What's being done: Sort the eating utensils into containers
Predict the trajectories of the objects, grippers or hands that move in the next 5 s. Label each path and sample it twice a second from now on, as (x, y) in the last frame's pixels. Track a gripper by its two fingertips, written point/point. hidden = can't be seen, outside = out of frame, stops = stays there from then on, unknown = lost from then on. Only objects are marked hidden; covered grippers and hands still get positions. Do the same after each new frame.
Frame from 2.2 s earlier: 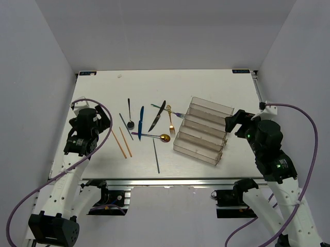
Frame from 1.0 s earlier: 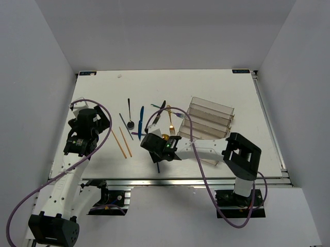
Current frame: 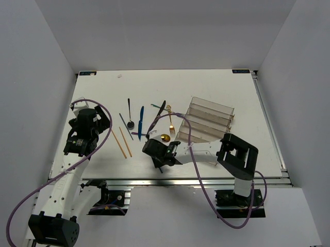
grey chopstick: (156, 156) (167, 145) (183, 136) (196, 141) (196, 150) (195, 153) stops
orange chopstick: (119, 144) (119, 144) (119, 144) (119, 144) (119, 144) (119, 144) (119, 144) (118, 144) (115, 143) (130, 129) (145, 119)
robot's left gripper: (88, 128)/(105, 119) (89, 128)/(105, 119) (90, 128)/(107, 120) (91, 128)/(107, 120) (91, 129)/(108, 121) (107, 136)/(122, 127) (116, 149)/(124, 143) (119, 150)/(121, 148) (119, 149)/(119, 149) (122, 136)/(122, 136) (147, 126)/(147, 126)
robot's right gripper: (157, 162)/(157, 162) (160, 153)/(160, 153) (193, 138)/(193, 138) (204, 144)/(204, 144) (203, 153)/(208, 138) (193, 95)/(212, 90) (194, 118)/(211, 113) (197, 119)/(215, 114) (192, 120)/(209, 114) (181, 121)/(196, 115) (154, 127)/(166, 126)

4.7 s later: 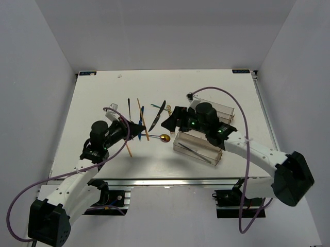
orange chopstick: (143, 119) (147, 119) (147, 120) (147, 120) (147, 121) (177, 127) (195, 138) (198, 149) (197, 152) stops
robot's left gripper: (145, 127)/(145, 127) (148, 127)/(148, 127) (148, 128)/(148, 128) (148, 128)/(148, 128) (148, 129)/(148, 129) (129, 130)/(141, 126) (116, 136)/(130, 129) (114, 137)/(129, 130) (115, 141)/(130, 134) (118, 146)/(125, 142) (121, 147)/(128, 144)
robot's right gripper: (161, 124)/(173, 123) (146, 128)/(157, 127) (150, 120)/(163, 119) (146, 118)/(158, 114) (142, 120)/(142, 120) (174, 120)/(174, 120) (199, 139)/(199, 139) (197, 148)/(205, 134) (188, 119)/(203, 107) (182, 120)/(195, 113) (182, 121)/(195, 114)

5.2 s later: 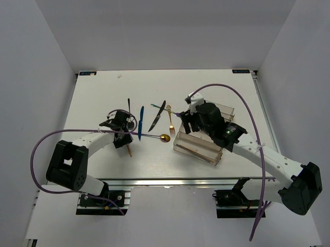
orange chopstick: (125, 142) (126, 142) (127, 146) (141, 131) (147, 126) (159, 120) (183, 134) (199, 145) stops
robot's left gripper: (122, 145)/(128, 143) (126, 144)/(128, 144) (128, 147)/(128, 147) (141, 133)/(141, 133) (148, 130)/(148, 130) (136, 130)/(148, 127) (113, 130)/(129, 124) (111, 131)/(128, 125) (117, 124)/(132, 119) (116, 119)/(123, 115) (120, 120)/(123, 118)
robot's right gripper: (182, 122)/(195, 115) (182, 123)/(194, 116) (176, 125)/(187, 118) (153, 125)/(161, 122) (142, 124)/(149, 122) (155, 119)/(155, 119) (194, 136)/(194, 136) (197, 143)/(200, 138) (187, 123)/(202, 113) (183, 125)/(198, 117) (182, 127)/(197, 118)

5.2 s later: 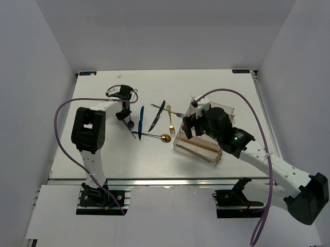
grey chopstick: (127, 126) (124, 136) (142, 133) (149, 129) (173, 128) (192, 135) (196, 146) (196, 150) stops
robot's left gripper: (121, 119)/(121, 119) (115, 130)/(115, 130) (143, 120)/(143, 120) (147, 116)/(147, 116) (127, 114)/(140, 109) (115, 124)/(131, 121) (115, 125)/(131, 122) (121, 123)/(137, 120) (140, 101)/(156, 100) (157, 103)/(166, 104) (158, 106)/(165, 107)
robot's right gripper: (182, 127)/(196, 118) (176, 128)/(189, 119) (152, 132)/(162, 129) (145, 128)/(148, 127) (167, 126)/(167, 126) (199, 139)/(199, 139) (194, 145)/(202, 133) (187, 115)/(203, 108) (188, 119)/(204, 114) (189, 126)/(205, 121) (188, 127)/(204, 121)

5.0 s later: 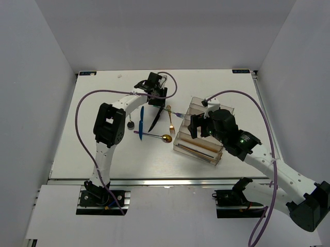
black knife: (157, 116) (158, 117) (158, 118) (157, 117) (158, 109) (164, 102) (186, 113) (197, 118) (202, 124) (204, 126) (202, 133)
robot's left gripper: (158, 105)/(165, 106) (159, 110)/(164, 111) (161, 110)/(163, 111) (157, 112)/(159, 112) (158, 100)/(160, 101) (157, 90)/(159, 89) (180, 105)/(182, 103) (189, 113)/(191, 111) (195, 117)/(196, 115) (197, 120)/(198, 118) (197, 121)/(199, 118)
robot's right gripper: (189, 127)/(204, 121) (188, 127)/(203, 121) (187, 127)/(202, 121) (187, 127)/(202, 121) (188, 126)/(203, 121) (200, 116)/(217, 115) (210, 115)/(227, 115) (215, 113)/(234, 114) stops

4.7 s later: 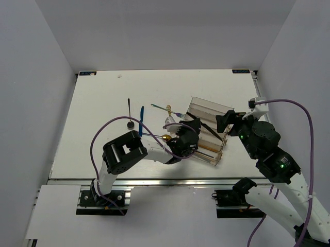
black knife: (205, 127) (201, 136) (199, 140) stops
blue knife: (141, 123) (141, 123) (141, 123) (141, 123) (141, 123) (141, 123) (141, 123) (140, 124) (142, 123) (154, 123) (165, 123)
robot's left gripper: (197, 120)/(198, 118) (196, 122)/(199, 118) (191, 123)/(201, 113) (147, 92)/(163, 86) (138, 113)/(152, 114) (137, 118)/(148, 118) (140, 118)/(143, 118) (140, 119)/(143, 119) (141, 118)/(143, 118) (153, 116)/(156, 116) (169, 116)/(171, 117)
robot's right gripper: (217, 115)/(236, 115) (216, 115)/(235, 115) (216, 115)/(234, 115) (205, 119)/(222, 115) (197, 122)/(213, 117) (195, 123)/(211, 118) (194, 123)/(210, 118) (192, 125)/(208, 119) (191, 124)/(206, 119) (183, 112)/(195, 113) (175, 109)/(185, 113)

